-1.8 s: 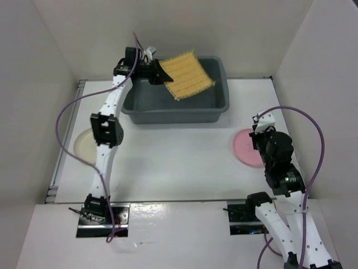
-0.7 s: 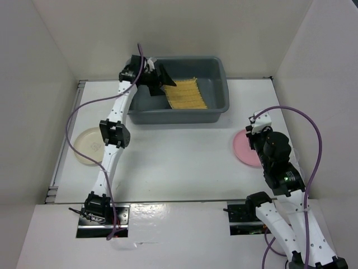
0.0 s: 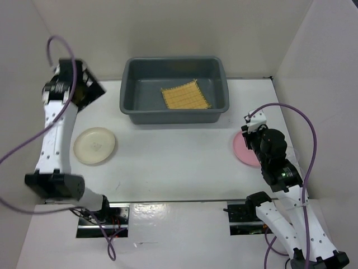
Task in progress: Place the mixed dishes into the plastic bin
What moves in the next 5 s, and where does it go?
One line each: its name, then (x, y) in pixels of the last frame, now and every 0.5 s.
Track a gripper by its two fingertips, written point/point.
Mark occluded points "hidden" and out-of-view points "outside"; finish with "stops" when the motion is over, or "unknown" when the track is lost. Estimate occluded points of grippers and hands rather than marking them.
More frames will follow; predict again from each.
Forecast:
cream plate: (95, 146) (95, 146) (95, 146) (101, 140) (90, 89) (118, 78) (165, 90) (183, 96) (184, 99) stops
robot's left gripper: (82, 107)/(100, 94) (84, 162)/(91, 143) (95, 169)/(97, 150) (99, 165)/(100, 160) (87, 126)/(87, 126) (124, 48)/(124, 48) (165, 100)/(165, 100) (166, 105)/(170, 103) (146, 68)/(161, 60) (124, 73)/(145, 67) (106, 88)/(128, 81)
robot's right gripper: (245, 129)/(251, 127) (242, 130)/(248, 128) (241, 130)/(247, 128) (242, 130)/(248, 128) (242, 130)/(248, 128) (242, 130)/(248, 128) (241, 130)/(247, 128) (237, 132)/(249, 127) (231, 147)/(245, 135) (228, 162)/(239, 150) (235, 158)/(235, 158)

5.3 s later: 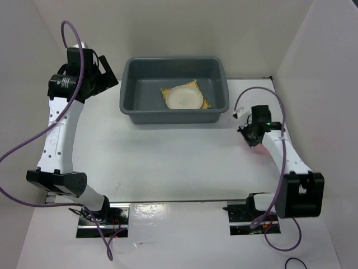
pink plate: (266, 137) (246, 114) (216, 103) (186, 91) (183, 93) (181, 95) stops
clear plastic cup: hidden hidden hidden (287, 158) (287, 158) (287, 158) hidden hidden hidden (186, 82) (156, 103)
robot's left gripper: (94, 91)/(115, 81) (89, 103)/(108, 92) (87, 115)/(106, 105) (85, 119)/(104, 108) (87, 120)/(106, 110) (91, 111)/(110, 101) (100, 114)/(116, 104) (102, 119)/(118, 109) (101, 122)/(117, 112) (98, 124)/(115, 114) (95, 125)/(112, 115)
robot's right gripper: (249, 142)/(249, 142) (222, 93)/(222, 93) (184, 96)/(184, 96) (177, 102)/(177, 102) (174, 111)/(180, 100) (253, 77)/(272, 70) (272, 161)/(290, 160) (273, 163)/(288, 161) (282, 125)/(282, 125) (182, 81)/(182, 81) (151, 110)/(151, 110)

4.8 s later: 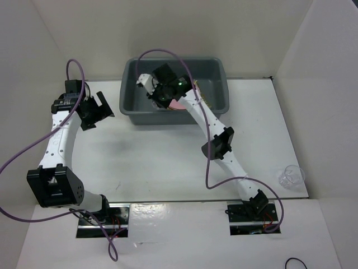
clear plastic cup: (156, 103) hidden (155, 109) stops
clear plastic cup: (291, 176) (291, 176) (291, 176) (291, 176) hidden hidden hidden (204, 61) (153, 98) (150, 103) (144, 105)
robot's left gripper: (96, 125)/(113, 115) (95, 127)/(112, 116) (93, 129)/(110, 119) (92, 127)/(109, 117) (96, 125)/(112, 115) (99, 125)/(114, 115) (99, 125)/(115, 115) (98, 129)/(113, 118) (98, 134)/(113, 123) (99, 140)/(114, 129) (93, 141)/(107, 129)
robot's right gripper: (159, 106)/(159, 106) (151, 111)/(151, 111) (147, 114)/(150, 106) (228, 80)/(240, 73) (271, 151)/(286, 151) (276, 172)/(289, 173) (291, 148)/(291, 148) (206, 66)/(206, 66) (154, 101)/(154, 101) (151, 103)/(151, 103) (144, 103)/(144, 100)

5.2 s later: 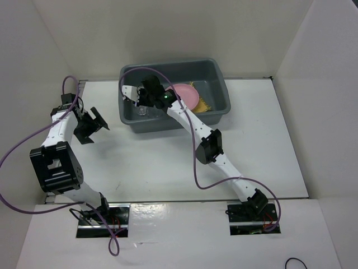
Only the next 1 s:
robot's left gripper: (93, 141)/(108, 129) (89, 138)/(104, 126) (88, 116)/(103, 107)
robot's right gripper: (143, 101)/(143, 98) (146, 97)/(152, 82) (265, 74)/(287, 71)

